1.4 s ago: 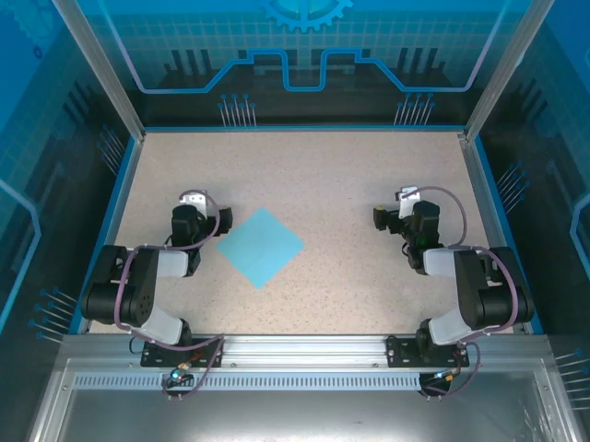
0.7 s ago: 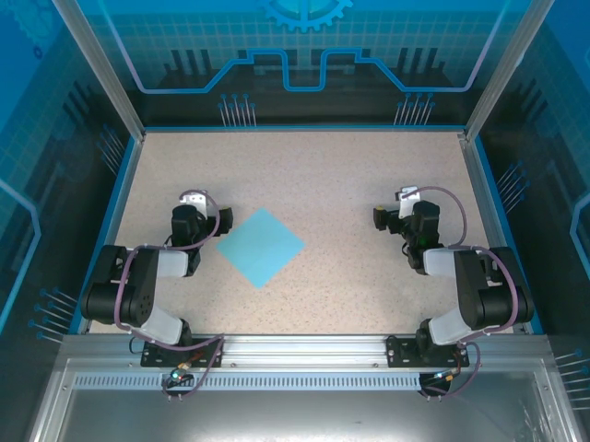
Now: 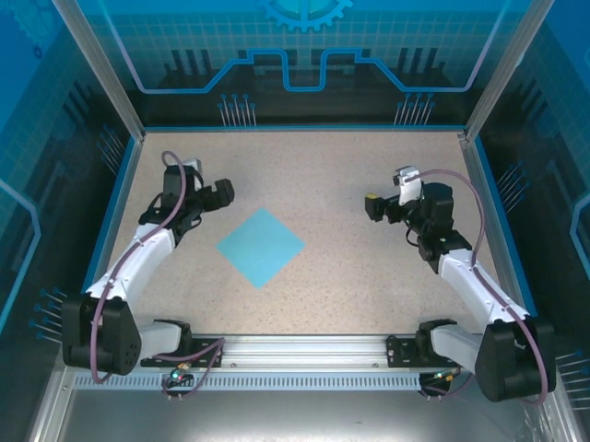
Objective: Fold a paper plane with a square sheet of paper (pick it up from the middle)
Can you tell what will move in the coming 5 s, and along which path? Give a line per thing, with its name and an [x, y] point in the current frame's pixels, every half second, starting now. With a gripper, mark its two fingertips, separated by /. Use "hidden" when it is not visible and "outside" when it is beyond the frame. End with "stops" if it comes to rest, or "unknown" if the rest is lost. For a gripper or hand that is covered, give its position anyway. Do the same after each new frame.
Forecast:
light blue square paper: [260, 247] [260, 247] [260, 247] [271, 248] [290, 250] [298, 252] stops
robot's left gripper: [195, 196]/[226, 187] [214, 229]/[245, 219] [232, 246]/[262, 240] [247, 244]/[277, 241] [276, 239]/[306, 239] [287, 234]/[317, 234] [244, 221]/[275, 216] [230, 254]/[258, 244] [225, 258]/[252, 247] stops
robot's right gripper: [370, 195]/[400, 185] [337, 228]/[360, 211] [319, 245]/[341, 225] [318, 243]/[341, 223] [328, 242]/[352, 224] [329, 248]/[353, 235] [302, 244]/[332, 243] [287, 247]/[320, 251] [282, 247]/[313, 252] stops

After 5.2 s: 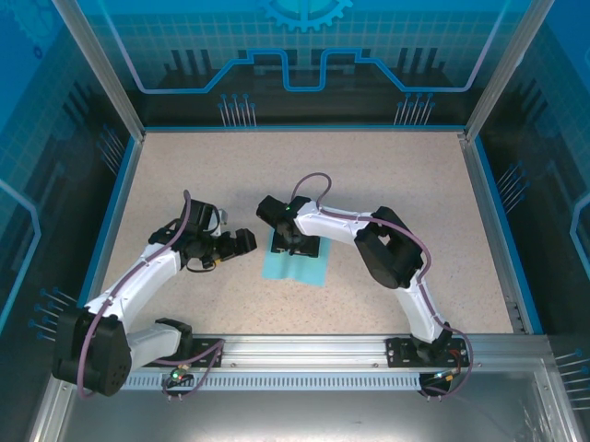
light blue square paper: [297, 251] [291, 247] [286, 243] [279, 239] [283, 248] [291, 256] [294, 259] [295, 259] stops
robot's left gripper: [226, 256]/[253, 246] [226, 257]/[253, 246] [226, 257]/[253, 247] [221, 247]/[249, 237] [235, 243]/[259, 229] [259, 244]/[281, 231] [270, 249]/[287, 238] [272, 257]/[283, 251] [280, 259]/[286, 256] [283, 260]/[288, 257] [286, 257]/[291, 255]
robot's right gripper: [285, 250]/[309, 253] [291, 250]/[306, 251] [294, 246]/[304, 247] [273, 231]/[281, 232] [283, 248]/[289, 250] [294, 255]/[300, 257] [296, 256]/[303, 258] [297, 256]/[303, 258] [296, 255]/[304, 258] [294, 254]/[305, 258] [304, 253]/[319, 255]

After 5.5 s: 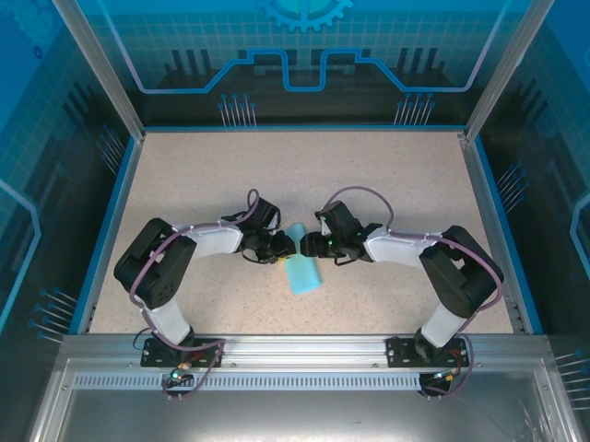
robot's left gripper: [288, 257]/[294, 254] [290, 255]/[295, 252] [286, 251]/[293, 247] [278, 246]/[286, 242] [272, 248]/[281, 244] [270, 252]/[280, 248] [271, 254]/[280, 250] stops

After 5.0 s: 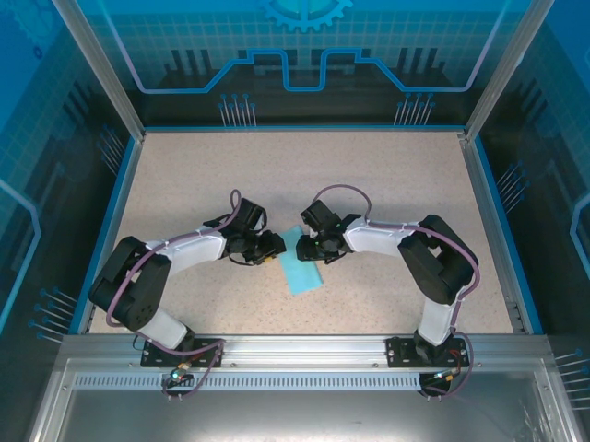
robot's right gripper: [302, 254]/[312, 254] [303, 254]/[312, 254] [303, 254]/[312, 254] [303, 254]/[312, 254] [302, 255]/[312, 254] [302, 255]/[312, 254] [302, 255]/[312, 254] [302, 255]/[312, 254] [302, 255]/[312, 254] [306, 247]/[319, 245] [299, 243]/[303, 243]

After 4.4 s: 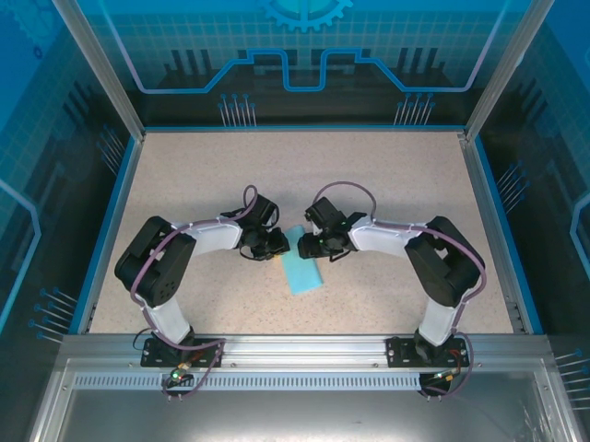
robot's right gripper: [304, 251]/[317, 249] [301, 240]/[305, 240] [297, 246]/[301, 246] [301, 248]/[305, 248] [301, 247]/[305, 247] [300, 244]/[303, 244] [299, 239]/[302, 239] [297, 232]/[300, 233] [300, 227]/[302, 227] [304, 223]/[307, 223] [300, 241]/[303, 241]

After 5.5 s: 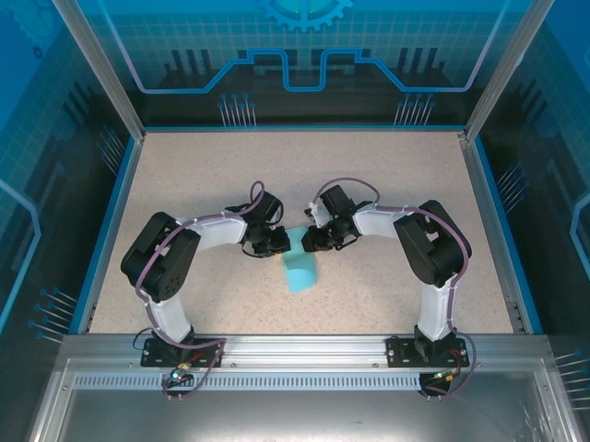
robot's right gripper: [304, 250]/[306, 249] [307, 256]/[310, 256] [300, 262]/[303, 262] [302, 267]/[305, 266] [311, 280]/[314, 279] [299, 272]/[303, 272] [302, 282]/[305, 281] [305, 299]/[308, 298] [308, 298]/[312, 296] [305, 283]/[309, 283] [310, 283]/[314, 282]

